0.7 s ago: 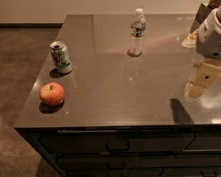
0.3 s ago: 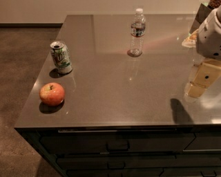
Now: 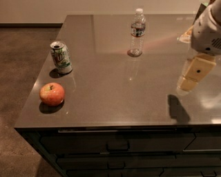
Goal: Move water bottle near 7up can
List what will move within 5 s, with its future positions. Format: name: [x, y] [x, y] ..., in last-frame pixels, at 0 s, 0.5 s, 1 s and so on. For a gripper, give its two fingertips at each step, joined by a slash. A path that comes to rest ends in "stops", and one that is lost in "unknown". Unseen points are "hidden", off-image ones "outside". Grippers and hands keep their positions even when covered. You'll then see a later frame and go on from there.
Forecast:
clear plastic water bottle: [137, 34] [137, 34] [137, 34] [137, 34] [137, 34] [137, 34] [137, 34] [137, 34] [137, 34] [133, 35] [124, 36]
robot gripper: [181, 93]/[178, 39] [164, 79]/[171, 33] [151, 66]/[166, 28] [142, 55]/[161, 24] [135, 45]/[155, 21] [128, 35]/[149, 18] [126, 31]/[144, 18] [127, 29]/[140, 20] [128, 27]/[136, 21] [125, 28]/[131, 23] [115, 30]/[120, 24]

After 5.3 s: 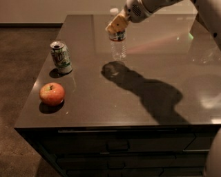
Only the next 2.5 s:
clear plastic water bottle: [117, 36] [101, 39] [89, 41] [83, 46] [79, 50] [78, 50]
robot gripper: [108, 31]/[113, 25] [91, 35]/[96, 28] [80, 39]/[85, 31] [73, 43]/[78, 36] [69, 47]/[75, 40] [69, 48]/[76, 39]

